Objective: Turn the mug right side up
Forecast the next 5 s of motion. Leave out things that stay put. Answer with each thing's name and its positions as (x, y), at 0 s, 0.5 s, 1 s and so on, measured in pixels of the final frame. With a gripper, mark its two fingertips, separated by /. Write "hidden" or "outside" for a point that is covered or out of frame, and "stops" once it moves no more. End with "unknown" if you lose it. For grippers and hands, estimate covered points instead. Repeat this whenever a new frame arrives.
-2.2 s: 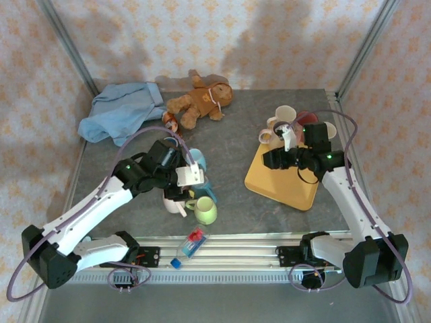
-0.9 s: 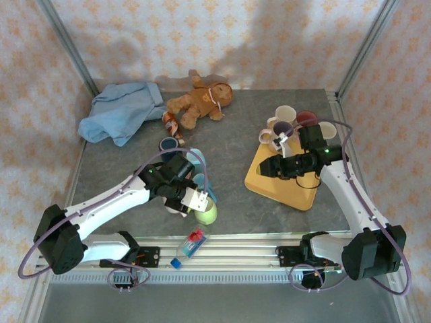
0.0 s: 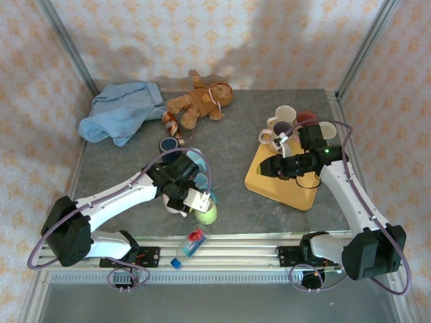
light green mug: (205, 210) (205, 210) (210, 208) (216, 205) (222, 200) (229, 181) (236, 163) (226, 132) (218, 124) (212, 118) (213, 121)
robot's left gripper: (195, 198)/(191, 208) (196, 202)/(192, 209) (196, 203)/(195, 207) (198, 204)/(197, 207) (210, 196)/(210, 199) (219, 185)/(219, 188) (223, 167)/(224, 169) (215, 137)/(216, 139) (206, 129)/(207, 130) (207, 132)/(208, 133) (207, 135)/(209, 136)
robot's right gripper: (257, 172)/(263, 173) (257, 172)/(262, 174) (257, 172)/(262, 174) (257, 172)/(262, 173) (257, 169)/(262, 171) (266, 153)/(270, 155) (269, 141)/(273, 144) (254, 148)/(257, 147) (244, 158)/(242, 148) (245, 159)/(241, 150) (247, 153)/(249, 143)

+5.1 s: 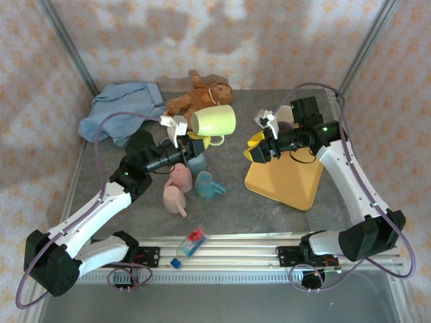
light green mug: (213, 122) (218, 120) (221, 118) (222, 114) (224, 113) (226, 112) (253, 118) (293, 131) (302, 140) (301, 144) (301, 145)
robot's left gripper: (207, 135)/(209, 136) (212, 134)/(214, 136) (215, 132)/(216, 133) (217, 129)/(218, 131) (219, 128)/(220, 129) (216, 125)/(221, 131) (205, 129)/(216, 141) (197, 135)/(216, 152) (199, 138)/(217, 156) (199, 140)/(217, 157) (200, 142)/(218, 159)
robot's right gripper: (245, 154)/(249, 145) (238, 141)/(241, 135) (232, 146)/(233, 138) (231, 140)/(232, 134) (230, 132)/(230, 129) (231, 131)/(231, 130) (253, 131)/(255, 131) (304, 152)/(306, 153) (305, 157)/(307, 157) stops

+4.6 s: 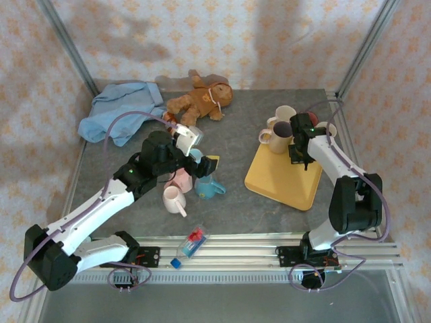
robot's left gripper: (199, 141)/(218, 157) (201, 144)/(219, 160) (201, 146)/(219, 161) (198, 143)/(217, 159) (188, 152)/(209, 156) (195, 172)/(214, 167) (217, 186)/(227, 178) (218, 195)/(225, 186) (218, 189)/(224, 181) (217, 192)/(223, 184) (214, 191)/(219, 183)
robot's right gripper: (303, 159)/(305, 158) (303, 158)/(304, 157) (302, 156)/(306, 155) (298, 150)/(308, 150) (292, 147)/(302, 149) (275, 160)/(285, 160) (277, 163)/(287, 163) (276, 169)/(286, 170) stops

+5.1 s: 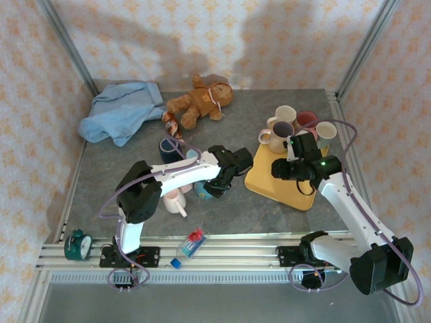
blue mug with flowers: (207, 186) (208, 183) (210, 180) hidden hidden (205, 96) (211, 83) (215, 75) (216, 72) (217, 71) (215, 68)
robot's left gripper: (214, 191)/(219, 184) (214, 194)/(218, 189) (214, 192)/(216, 190) (224, 175)/(228, 173) (210, 148)/(214, 147) (206, 118)/(209, 119) (217, 99)/(219, 99) (220, 91)/(221, 91) (221, 89)/(222, 88) stops
robot's right gripper: (275, 170)/(285, 170) (277, 169)/(287, 170) (278, 169)/(288, 170) (275, 165)/(284, 166) (264, 145)/(270, 150) (246, 117)/(249, 124) (236, 106)/(236, 111) (233, 97)/(233, 102) (230, 95)/(230, 100) (228, 93)/(227, 96) (228, 90)/(228, 91)

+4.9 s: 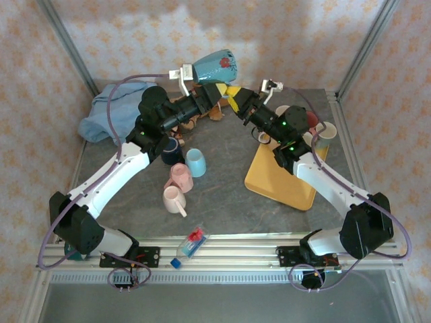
blue mug with flowers: (215, 69) (218, 69) (220, 70) (220, 69) (219, 68) (223, 75) (229, 86) (263, 112) hidden hidden (319, 157)
robot's left gripper: (224, 87)/(225, 86) (223, 88)/(225, 87) (223, 88)/(224, 87) (223, 88)/(224, 87) (223, 88)/(223, 87) (221, 91)/(224, 90) (207, 108)/(214, 108) (198, 123)/(208, 126) (208, 128)/(218, 134) (222, 135)/(230, 145) (225, 133)/(233, 142)
robot's right gripper: (228, 90)/(228, 91) (230, 91)/(230, 92) (234, 91)/(234, 92) (233, 89)/(233, 91) (231, 84)/(230, 87) (232, 87)/(232, 88) (243, 98)/(244, 99) (269, 121)/(271, 122) (307, 141)/(310, 142) (329, 161)/(331, 163) (319, 163)/(321, 164)

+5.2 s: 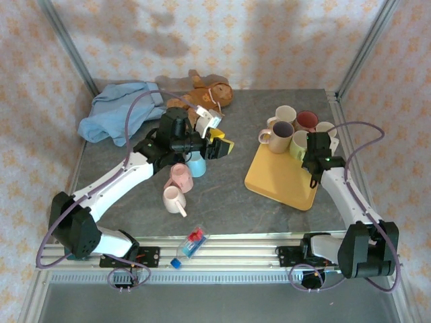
robot's left gripper: (225, 134)/(233, 144) (223, 135)/(232, 144) (223, 134)/(232, 143) (223, 134)/(231, 143) (222, 133)/(231, 142) (205, 138)/(218, 144) (170, 158)/(186, 157) (160, 186)/(175, 181) (174, 196)/(183, 192) (175, 201)/(183, 197) (177, 207)/(185, 203)
robot's right gripper: (318, 162)/(320, 163) (318, 162)/(320, 162) (318, 160)/(320, 160) (314, 159)/(320, 162) (314, 160)/(325, 164) (308, 146)/(320, 151) (278, 161)/(289, 163) (262, 169)/(271, 172) (261, 171)/(269, 174) stops

